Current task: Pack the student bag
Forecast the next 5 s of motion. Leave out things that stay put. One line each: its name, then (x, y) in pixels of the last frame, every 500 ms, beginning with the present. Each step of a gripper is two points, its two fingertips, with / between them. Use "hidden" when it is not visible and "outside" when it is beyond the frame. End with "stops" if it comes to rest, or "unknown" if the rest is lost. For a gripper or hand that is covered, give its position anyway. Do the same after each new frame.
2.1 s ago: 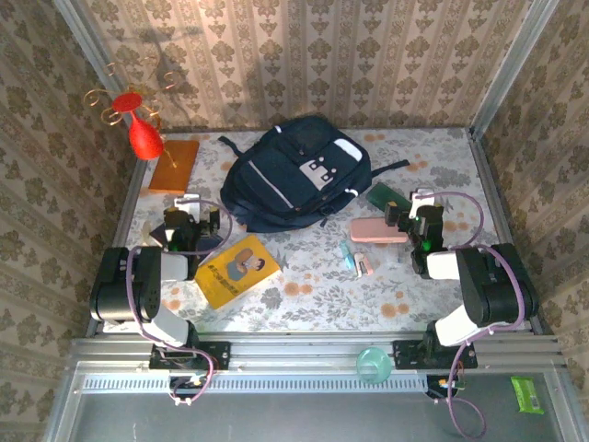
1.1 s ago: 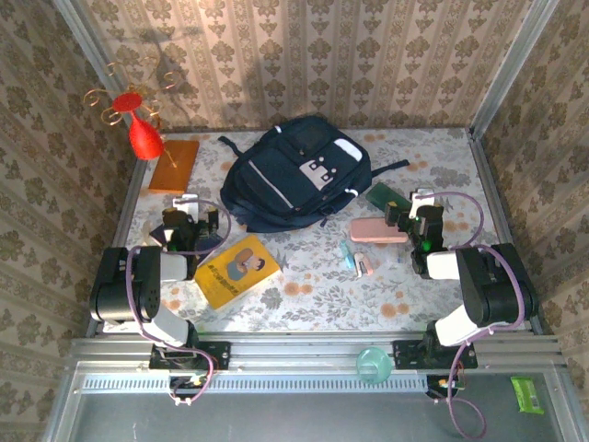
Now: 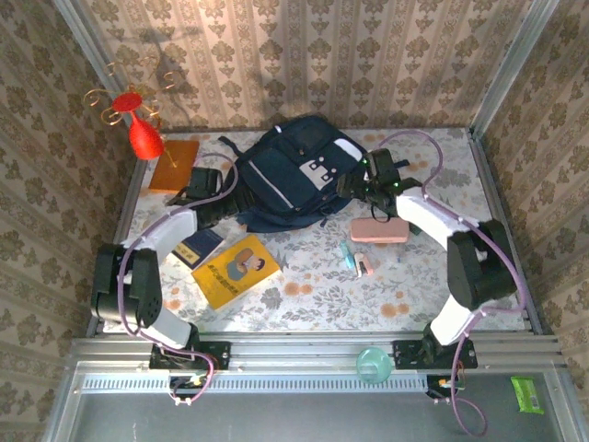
navy backpack: (295, 175) (297, 175) (299, 175) (297, 173) (294, 171) (294, 171) (294, 171) (292, 171) (285, 172) stops
left gripper: (248, 191)/(253, 202) (257, 194)/(260, 205) (248, 185)/(251, 195) (253, 192)/(256, 203) (292, 218)/(292, 234) (300, 201)/(300, 215) (296, 189)/(298, 199) (290, 193)/(292, 204) (287, 207)/(285, 221) (286, 217)/(283, 232) (290, 221)/(287, 234)
right gripper: (342, 178)/(339, 192) (349, 177)/(346, 188) (344, 177)/(343, 184) (332, 165)/(334, 173) (326, 155)/(328, 164) (326, 155)/(328, 164) (325, 155)/(327, 164) (328, 155)/(329, 164) (336, 153)/(335, 162) (336, 160)/(333, 169) (321, 182)/(320, 191)

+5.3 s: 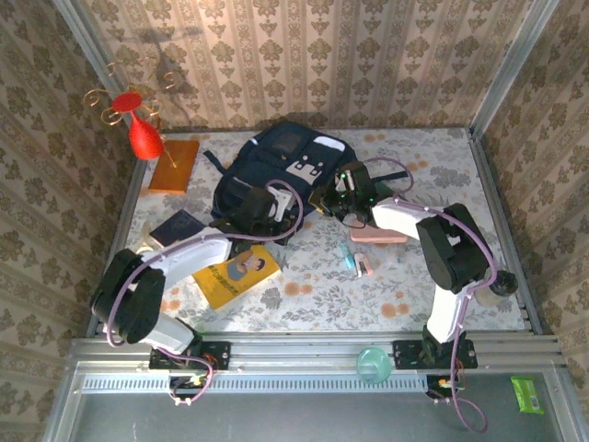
navy backpack: (283, 175) (301, 176) (306, 178) (300, 179) stops
left gripper: (293, 224)/(289, 236) (271, 217)/(270, 227) (293, 219)/(291, 227) (288, 224)/(286, 231) (287, 222)/(285, 231) (287, 221)/(285, 230) (290, 222)/(288, 230) stops
right gripper: (313, 194)/(312, 203) (335, 178)/(335, 191) (317, 192)/(339, 218) (312, 203)/(317, 215) (331, 191)/(345, 209) (340, 190)/(357, 210) (333, 208)/(342, 222) (328, 219)/(334, 231) (324, 218)/(335, 235) (319, 218)/(337, 240) (323, 219)/(332, 232)

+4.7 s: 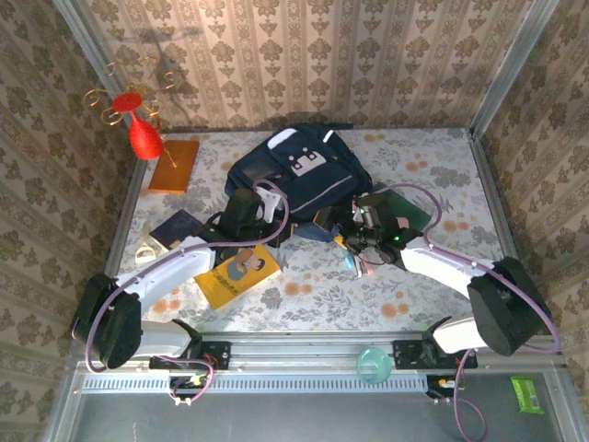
navy backpack: (300, 179) (297, 176) (301, 173) (295, 175) (283, 181) (281, 182) (281, 182) (281, 182) (283, 182) (287, 182) (284, 190)
left gripper: (294, 226)/(292, 233) (287, 223)/(285, 230) (264, 219)/(262, 226) (250, 216)/(248, 224) (266, 212)/(263, 224) (311, 213)/(306, 229) (334, 217)/(327, 231) (327, 219)/(321, 229) (308, 205)/(304, 212) (278, 166)/(276, 173) (270, 170)/(268, 177)
right gripper: (318, 217)/(338, 241) (328, 217)/(332, 225) (338, 206)/(341, 212) (330, 212)/(333, 219) (320, 219)/(321, 229) (331, 210)/(330, 224) (338, 215)/(337, 226) (337, 219)/(336, 228) (335, 218)/(334, 228) (329, 216)/(329, 227) (325, 196)/(334, 213)

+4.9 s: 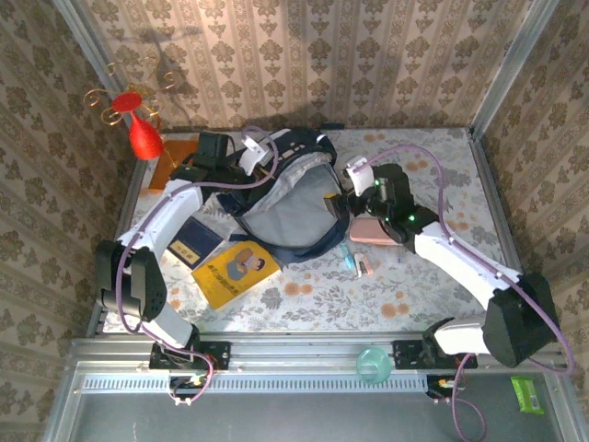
navy backpack: (283, 192) (285, 185) (281, 174) stops
yellow book: (236, 271) (236, 271) (236, 271) (236, 271) (247, 273) (263, 276) stops
left gripper: (270, 173)/(267, 180) (273, 158)/(271, 165) (245, 196)/(244, 211) (227, 238)/(231, 251) (237, 248)/(241, 261) (251, 256)/(255, 269) (250, 258)/(253, 270) (246, 257)/(249, 269) (248, 260)/(251, 272) (243, 262)/(247, 274) (244, 259)/(249, 270)
right gripper: (327, 197)/(336, 215) (318, 190)/(326, 205) (281, 232)/(286, 248) (257, 264)/(260, 284) (262, 254)/(263, 271) (274, 250)/(274, 266) (275, 261)/(275, 278) (283, 259)/(283, 275) (271, 260)/(271, 276) (281, 260)/(282, 277) (282, 258)/(283, 274)

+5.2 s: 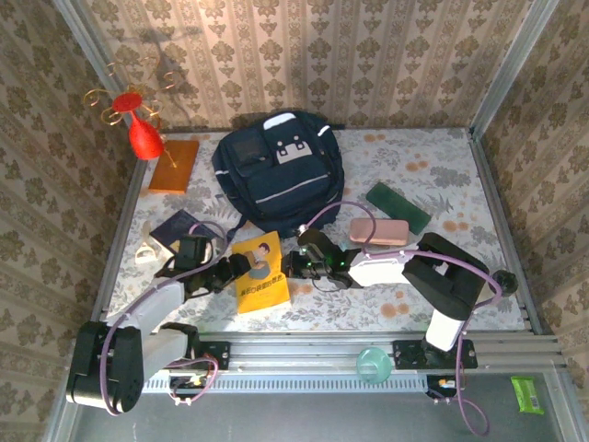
yellow book: (260, 272) (260, 267) (260, 262) (260, 261) (260, 263) (265, 246) (270, 225) (293, 206) (344, 192) (373, 186) (356, 195)
left gripper: (245, 257)/(249, 268) (242, 255)/(247, 265) (239, 253)/(244, 263) (241, 249)/(245, 259) (238, 254)/(243, 263) (240, 239)/(245, 249) (244, 220)/(249, 229) (259, 207)/(262, 216) (293, 203)/(287, 214) (309, 199)/(300, 209) (284, 168)/(280, 175)
right gripper: (283, 258)/(283, 273) (280, 252)/(280, 266) (279, 245)/(278, 258) (284, 250)/(284, 264) (285, 253)/(285, 267) (289, 241)/(288, 254) (293, 226)/(292, 237) (313, 212)/(312, 221) (357, 200)/(355, 208) (383, 195)/(381, 202) (370, 203)/(367, 210)

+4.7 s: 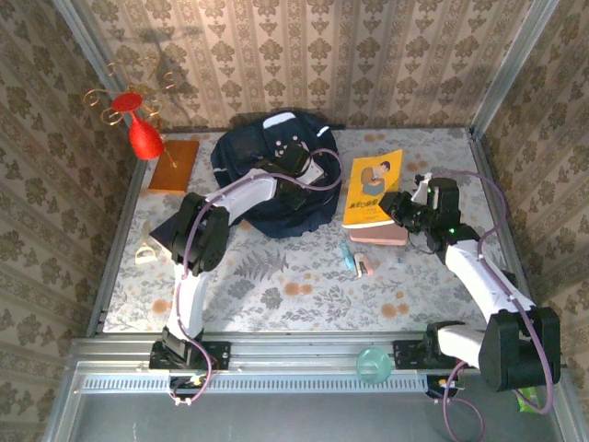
yellow book: (373, 189) (345, 200) (297, 192) (289, 181) (282, 171) (279, 166) hidden hidden hidden hidden hidden
dark blue book: (187, 239) (187, 239) (187, 239) (187, 239) (187, 239) (187, 239) (187, 239) (187, 239) (202, 246) (211, 248) (220, 250)
left gripper: (305, 198)/(298, 205) (270, 147)/(268, 155) (275, 146)/(273, 153) (272, 141)/(270, 149) (268, 136)/(267, 144) (266, 134)/(265, 143) (270, 160)/(269, 175) (196, 215)/(204, 227) (230, 233)/(237, 246) (218, 237)/(225, 249) (207, 241)/(214, 253)
right gripper: (383, 197)/(380, 204) (362, 207)/(359, 215) (313, 193)/(311, 201) (304, 184)/(302, 191) (295, 174)/(293, 182) (302, 166)/(300, 179) (318, 184)/(318, 202) (273, 224)/(277, 240) (283, 224)/(285, 241) (261, 231)/(261, 249) (239, 238)/(238, 256)

